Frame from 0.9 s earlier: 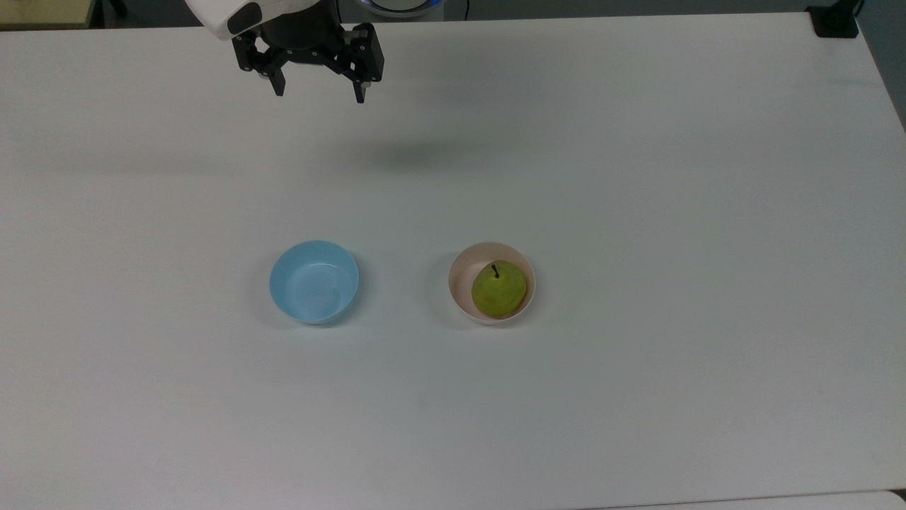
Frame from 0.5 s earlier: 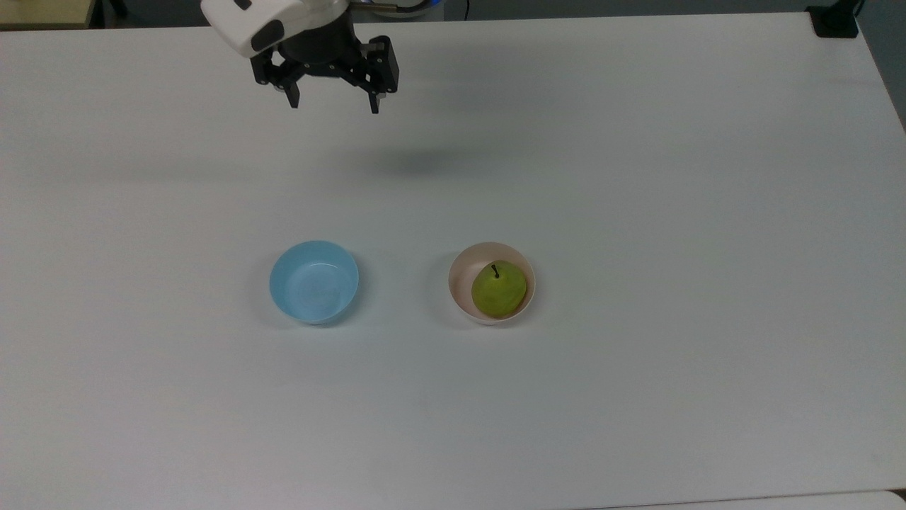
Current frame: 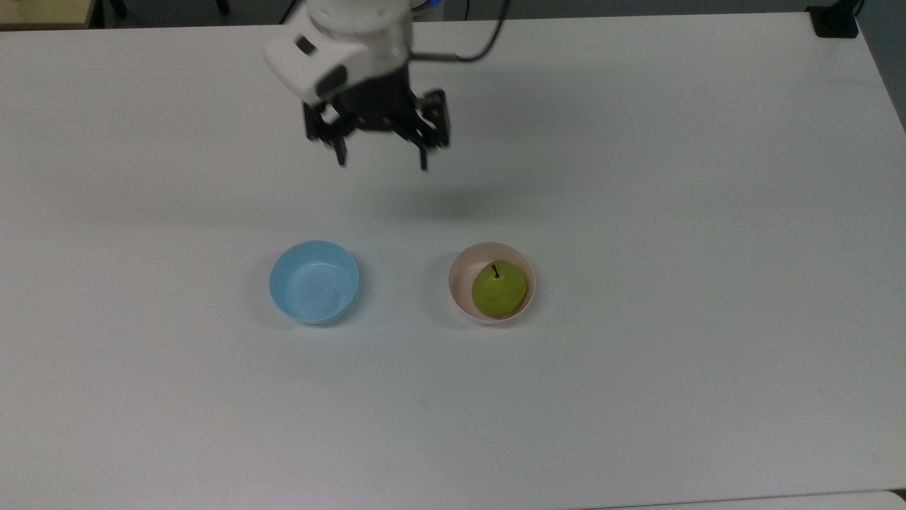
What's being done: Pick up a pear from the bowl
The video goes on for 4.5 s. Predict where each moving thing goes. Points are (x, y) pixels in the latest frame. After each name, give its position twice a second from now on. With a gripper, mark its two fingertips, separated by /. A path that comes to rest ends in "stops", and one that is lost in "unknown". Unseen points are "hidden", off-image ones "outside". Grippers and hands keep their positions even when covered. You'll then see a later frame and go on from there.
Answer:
green pear: (498, 289) (498, 289) (498, 289) (497, 290) (497, 288) (421, 196) (378, 165) (371, 165) stops
gripper: (347, 160)/(421, 164) (445, 252)/(513, 251) (468, 275)/(533, 272) (473, 290)/(527, 287) (475, 290)/(526, 287) (400, 200)/(455, 196) (349, 161)/(398, 153) (348, 178)/(393, 170) (341, 180)/(399, 170) (319, 134)/(388, 130)

